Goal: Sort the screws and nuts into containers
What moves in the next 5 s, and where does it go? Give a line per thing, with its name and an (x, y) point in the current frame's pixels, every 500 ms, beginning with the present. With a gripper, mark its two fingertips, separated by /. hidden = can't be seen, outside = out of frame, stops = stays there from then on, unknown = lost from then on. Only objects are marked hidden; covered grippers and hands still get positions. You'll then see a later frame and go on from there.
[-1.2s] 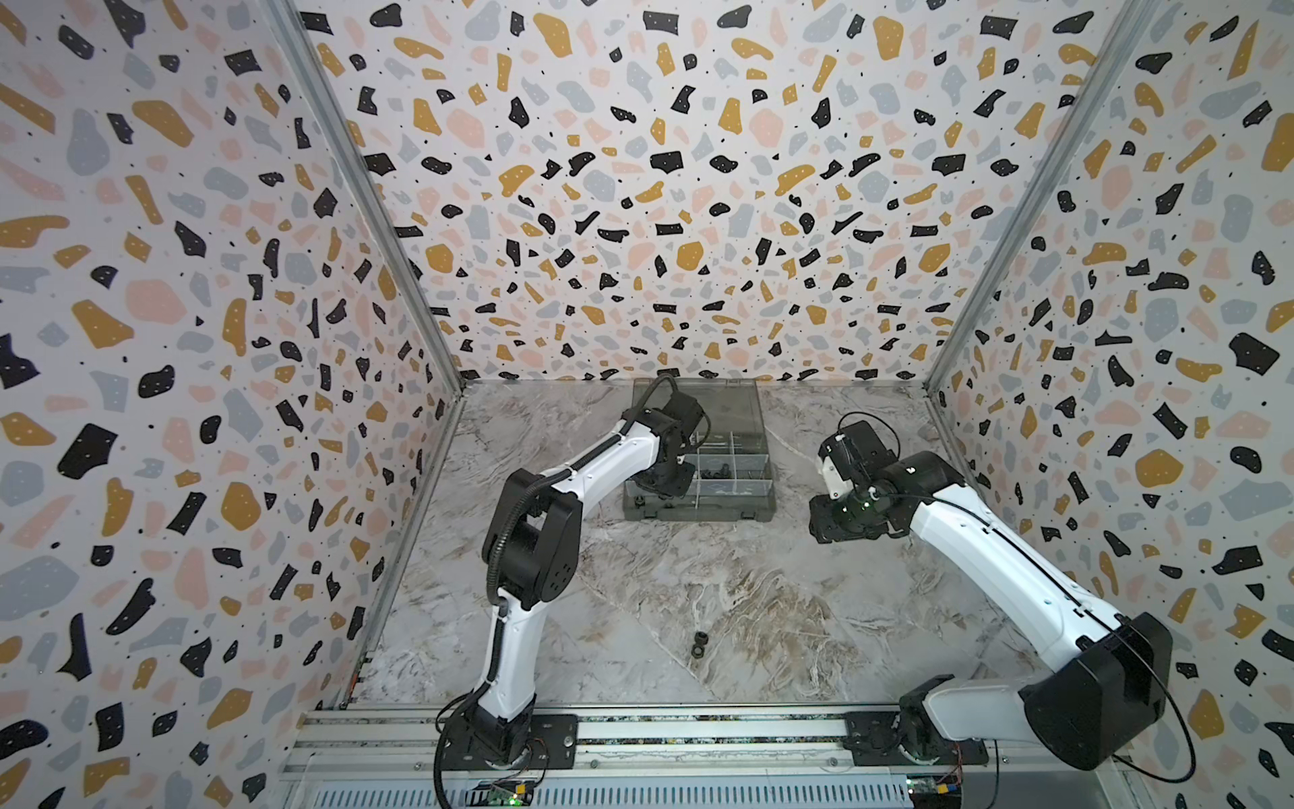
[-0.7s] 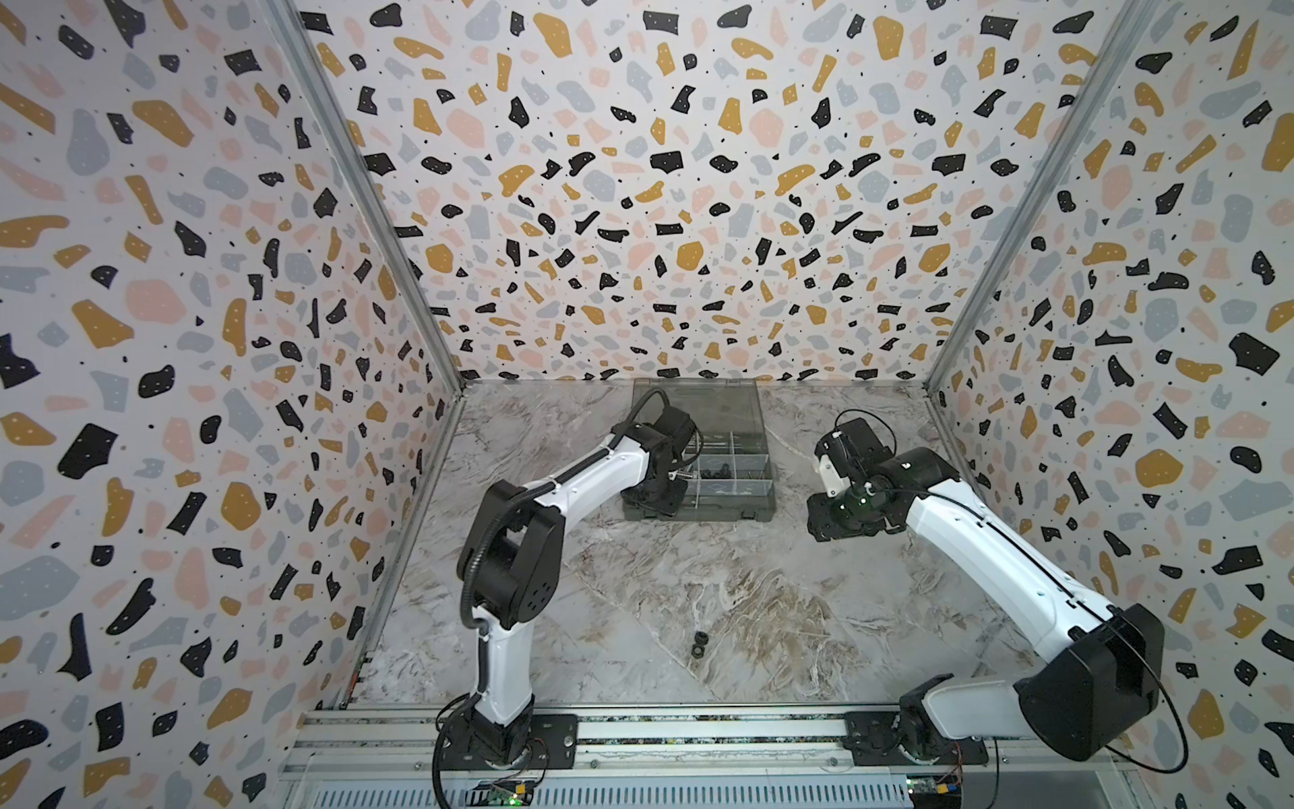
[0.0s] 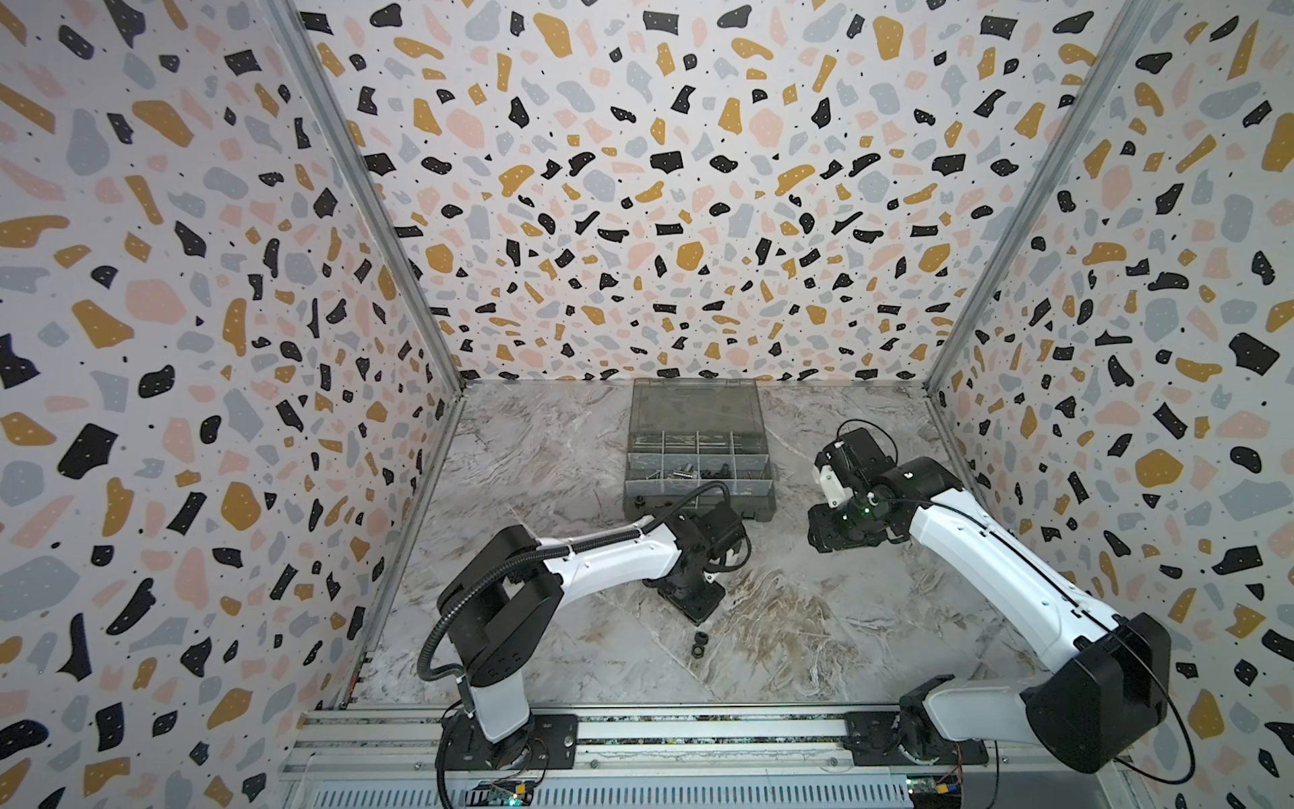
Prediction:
robot's left gripper: (685, 602)/(705, 618) (692, 624)/(710, 642) (695, 637)/(705, 647) (702, 615)/(709, 622) (680, 507)/(688, 510) (671, 501)/(679, 504) (656, 500)/(679, 508) (649, 589)/(671, 603) (686, 623)/(707, 639) (681, 641)/(698, 657) (685, 646)/(694, 654)

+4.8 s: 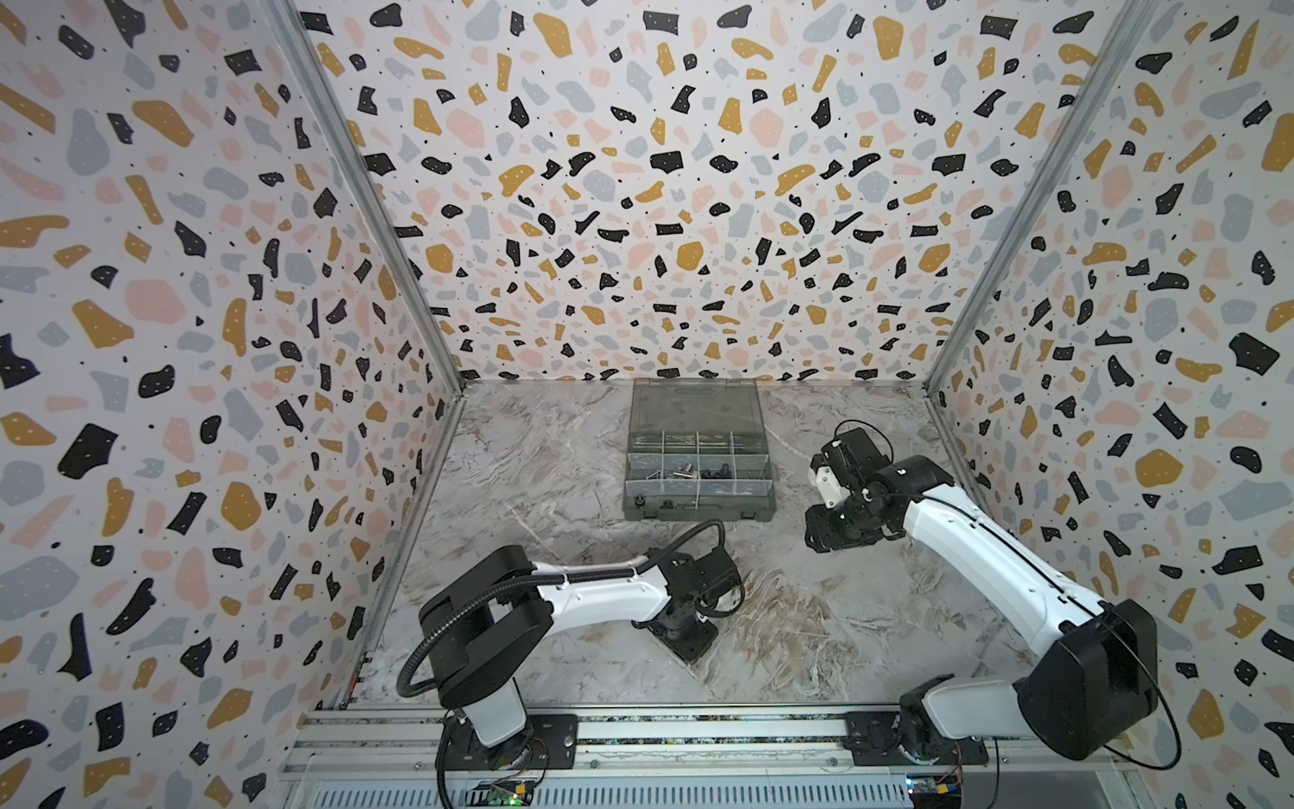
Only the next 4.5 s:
robot's left gripper: (683, 643)/(697, 655) (681, 616)/(690, 623) (661, 485)/(672, 489) (650, 491)/(669, 498) (533, 481)/(586, 475) (483, 510)/(536, 488) (488, 524)/(541, 506) (495, 520)/(548, 505) (458, 524)/(513, 500) (465, 511)/(519, 493)
robot's right gripper: (807, 542)/(832, 538) (806, 532)/(832, 528) (803, 519)/(828, 515) (806, 500)/(831, 498) (812, 503)/(838, 502) (830, 508)/(882, 508) (845, 501)/(897, 506) (845, 498)/(897, 502) (842, 497)/(893, 499) (864, 498)/(915, 505)

